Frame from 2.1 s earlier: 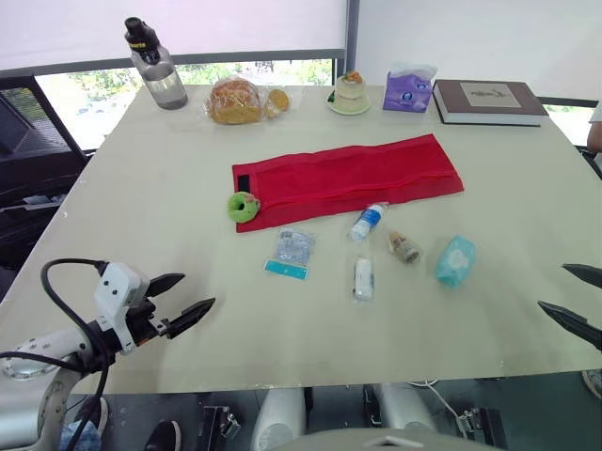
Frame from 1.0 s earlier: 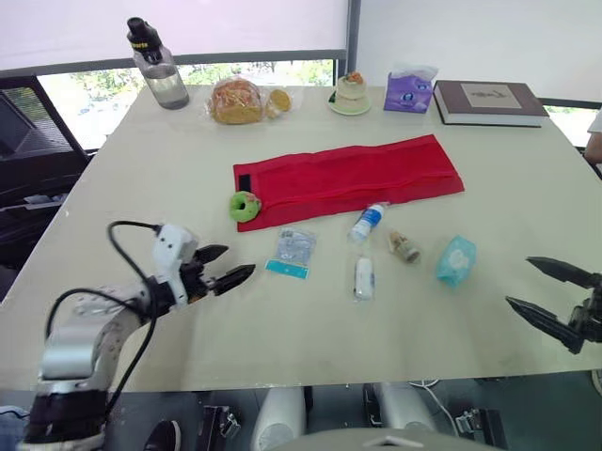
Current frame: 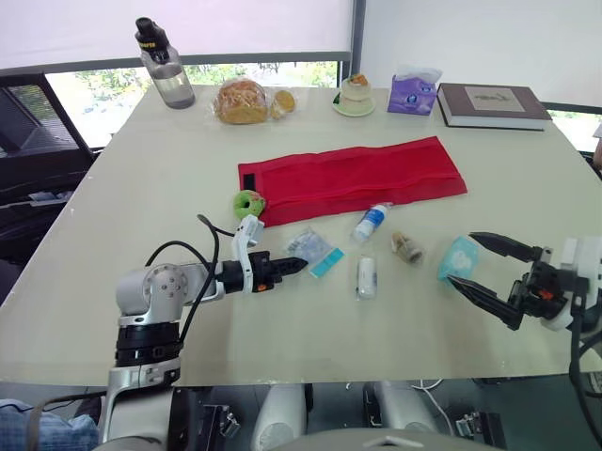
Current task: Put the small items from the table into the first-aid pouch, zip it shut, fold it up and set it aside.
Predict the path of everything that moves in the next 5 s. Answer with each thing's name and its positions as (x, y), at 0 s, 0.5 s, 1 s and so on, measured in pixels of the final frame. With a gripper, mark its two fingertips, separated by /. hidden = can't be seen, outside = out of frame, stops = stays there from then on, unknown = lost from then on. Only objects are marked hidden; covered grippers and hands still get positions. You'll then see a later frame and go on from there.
clear packet with teal strip: (314, 252) (311, 241) (323, 231) (326, 267) (311, 327) (311, 334) (317, 334) (317, 338) (309, 296) (316, 239) (346, 177)
left gripper: (305, 260)/(309, 263) (305, 244)/(307, 246) (312, 236)/(314, 238) (307, 244)/(310, 246) (280, 272)/(286, 279) (277, 293)/(290, 313) (304, 297)/(318, 326) (317, 314)/(324, 326) (309, 279)/(313, 284) (312, 226)/(316, 228) (339, 168)/(343, 170)
right gripper: (468, 234)/(446, 275) (459, 220)/(435, 257) (394, 213)/(378, 225) (349, 225)/(345, 226) (368, 227)/(363, 240) (398, 233)/(390, 275) (411, 241)/(407, 296) (417, 239)/(411, 294) (417, 225)/(405, 276) (393, 204)/(379, 238) (333, 173)/(327, 177)

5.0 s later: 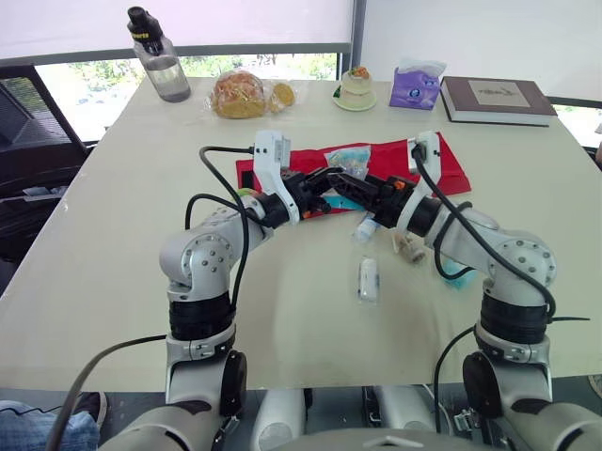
red first-aid pouch: (352, 177) (348, 177) (348, 177) (350, 177) (351, 177) (351, 177) (352, 176) (386, 191) (395, 190) (392, 192) (388, 195)
clear packet with teal strip: (346, 177) (346, 177) (349, 178) (372, 196) (382, 202) (383, 200) (384, 197) (380, 205) (340, 239) (328, 230) (325, 215)
white bottle with blue label: (372, 221) (369, 221) (369, 221) (370, 221) (371, 221) (371, 221) (371, 221) (383, 233) (395, 226) (395, 226) (403, 219)
left gripper: (339, 168)/(343, 170) (339, 166)/(342, 169) (316, 164)/(340, 168) (268, 169)/(293, 188) (252, 171)/(275, 195) (252, 170)/(275, 184) (252, 168)/(276, 174) (295, 185)/(309, 188) (303, 175)/(310, 177) (296, 177)/(307, 179) (293, 180)/(302, 182)
right gripper: (333, 173)/(327, 177) (353, 173)/(348, 175) (357, 175)/(352, 177) (379, 193)/(375, 194) (389, 199)/(385, 200) (389, 196)/(385, 198) (389, 193)/(385, 195) (386, 201)/(382, 204) (346, 233)/(341, 235) (335, 225)/(330, 227) (332, 211)/(327, 215)

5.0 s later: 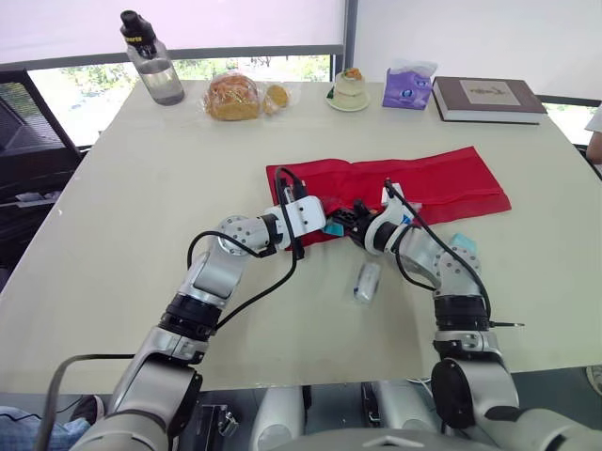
red first-aid pouch: (388, 195) (385, 196) (385, 195) (385, 195) (383, 195) (381, 195) (380, 195) (369, 189) (356, 188) (343, 190) (324, 191)
clear packet with teal strip: (325, 215) (324, 217) (323, 216) (321, 216) (313, 211) (306, 205) (309, 207) (300, 200) (294, 205) (277, 203) (252, 196)
white bottle with blue label: (403, 219) (401, 218) (400, 218) (399, 218) (396, 219) (393, 218) (394, 221) (387, 211) (389, 210) (394, 212) (398, 214)
left gripper: (293, 180)/(302, 182) (308, 195)/(317, 199) (320, 206)/(327, 211) (321, 209)/(328, 213) (319, 210)/(327, 213) (318, 207)/(325, 211) (319, 213)/(326, 217) (313, 206)/(320, 210) (307, 214)/(315, 219) (288, 212)/(296, 221) (261, 201)/(270, 218)
right gripper: (332, 211)/(327, 215) (334, 215)/(329, 218) (334, 221)/(330, 224) (333, 223)/(329, 226) (325, 212)/(322, 214) (315, 208)/(311, 211) (319, 223)/(315, 225) (309, 207)/(306, 210) (324, 210)/(321, 213) (373, 212)/(364, 224) (440, 211)/(423, 239)

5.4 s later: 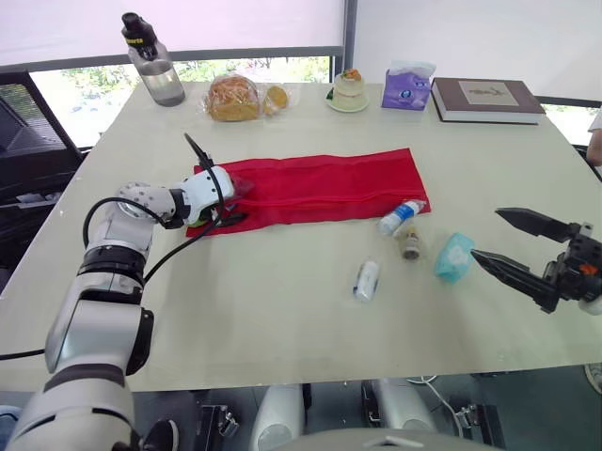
red first-aid pouch: (309, 192) (314, 190) (308, 184) (310, 184) (322, 190) (340, 209) (346, 214) (341, 211) (338, 208) (338, 206) (339, 203)
white bottle with blue label: (401, 216) (403, 217) (403, 217) (403, 218) (404, 219) (419, 229) (425, 234) (421, 227) stops
small wrapped brown bottle: (410, 244) (412, 244) (413, 244) (413, 244) (414, 244) (422, 251) stops
left gripper: (239, 193)/(248, 215) (275, 183)/(287, 212) (291, 184)/(301, 203) (299, 190)/(307, 199) (310, 195)/(317, 201) (327, 213)/(333, 218) (329, 216)/(334, 220) (324, 210)/(330, 215) (322, 207)/(327, 212) (322, 204)/(327, 208) (325, 202)/(330, 206)
right gripper: (494, 210)/(469, 251) (483, 197)/(458, 239) (483, 192)/(456, 234) (486, 193)/(457, 234) (485, 193)/(455, 235) (481, 203)/(455, 245) (524, 218)/(494, 259) (589, 219)/(560, 264) (570, 213)/(551, 256) (489, 205)/(481, 246) (437, 203)/(436, 239)

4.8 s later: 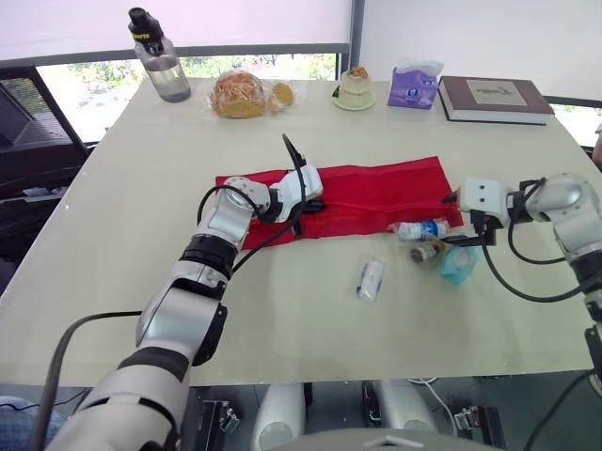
red first-aid pouch: (338, 204) (342, 202) (346, 200) (355, 200) (373, 207) (370, 218) (372, 217) (369, 215) (368, 214) (367, 214) (357, 211)
white bottle with blue label: (421, 230) (416, 226) (411, 221) (408, 220) (411, 225) (397, 217) (394, 219) (391, 216) (384, 210) (373, 202) (356, 199)
left gripper: (322, 202)/(327, 206) (329, 202)/(335, 206) (336, 202)/(342, 206) (349, 203)/(354, 208) (375, 210)/(381, 214) (381, 217)/(387, 222) (379, 217)/(385, 222) (374, 211)/(381, 216) (373, 208)/(380, 213) (373, 207)/(379, 211) (358, 206)/(365, 211)
right gripper: (441, 200)/(439, 241) (432, 206)/(430, 235) (422, 212)/(420, 230) (414, 218)/(412, 227) (411, 219)/(409, 230) (396, 211)/(392, 223) (396, 203)/(389, 231) (417, 216)/(414, 227) (411, 218)/(409, 222) (388, 212)/(385, 216) (413, 203)/(410, 218)

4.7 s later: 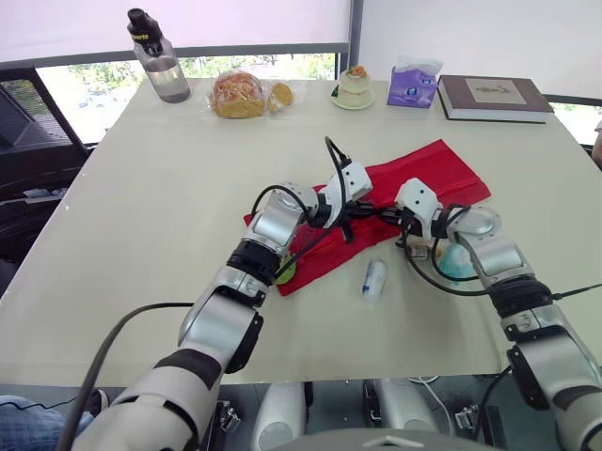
red first-aid pouch: (366, 213) (350, 210) (335, 207) (328, 204) (332, 204) (333, 204) (339, 204) (354, 206) (363, 208) (369, 210) (374, 212)
white bottle with blue label: (369, 200) (348, 198) (327, 197) (318, 194) (324, 192) (325, 192) (332, 192) (349, 193) (359, 196) (368, 200) (375, 203)
white gauze roll: (373, 280) (373, 280) (373, 280) (373, 280) (374, 280) (374, 280) (383, 265) (406, 229) (406, 221) (400, 219) (395, 218)
left gripper: (373, 206)/(379, 210) (349, 206)/(356, 211) (325, 207)/(332, 212) (315, 208)/(322, 213) (323, 208)/(330, 213) (325, 207)/(332, 211) (333, 207)/(339, 212) (351, 208)/(358, 212) (359, 210)/(366, 215) (365, 214)/(372, 218) (370, 216)/(376, 221)
right gripper: (378, 210)/(375, 213) (436, 197)/(433, 221) (493, 184)/(491, 228) (485, 197)/(487, 253) (400, 240)/(415, 290) (371, 265)/(388, 293) (385, 257)/(390, 266) (411, 224)/(410, 233) (406, 216)/(404, 225) (394, 214)/(391, 223) (384, 212)/(381, 222)

